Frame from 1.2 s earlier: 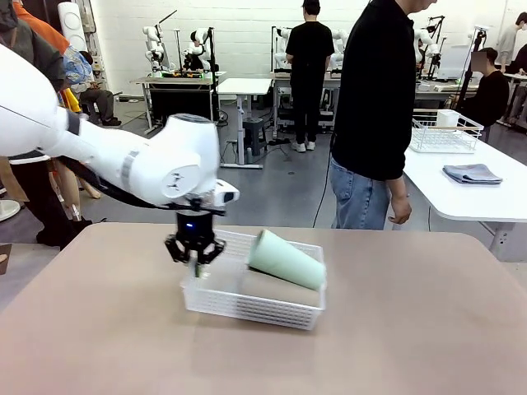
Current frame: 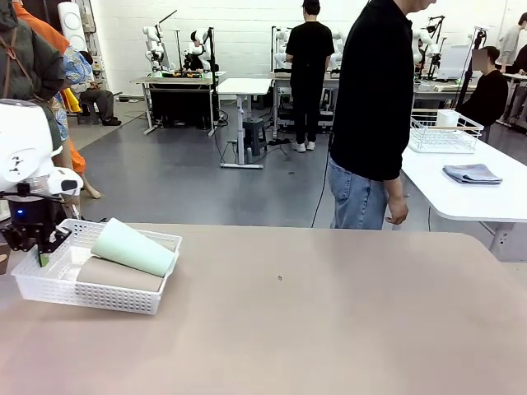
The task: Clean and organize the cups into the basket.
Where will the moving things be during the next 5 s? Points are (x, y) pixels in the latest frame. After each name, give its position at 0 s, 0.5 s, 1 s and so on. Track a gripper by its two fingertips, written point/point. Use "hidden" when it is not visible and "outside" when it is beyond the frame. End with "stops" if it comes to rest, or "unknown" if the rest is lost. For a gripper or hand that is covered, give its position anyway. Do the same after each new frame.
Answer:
robot's left gripper: (42, 263)/(40, 262) (30, 268)/(28, 268) (48, 271)/(28, 269) (48, 271)/(27, 269) (62, 258)/(26, 256) (70, 232)/(28, 231) (48, 217)/outside (51, 233)/(2, 228) (47, 229)/outside (29, 211)/outside outside

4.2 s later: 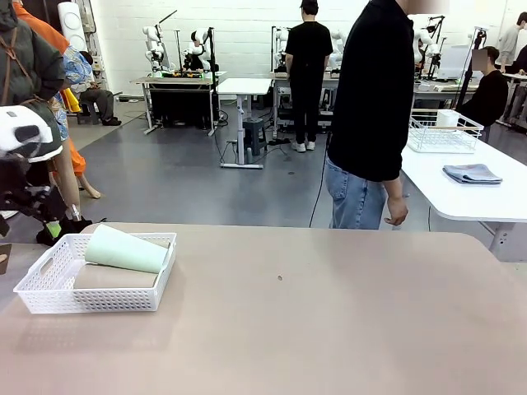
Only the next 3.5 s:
robot's left gripper: (51, 231)/(4, 231) (9, 193)/outside outside outside outside outside stops

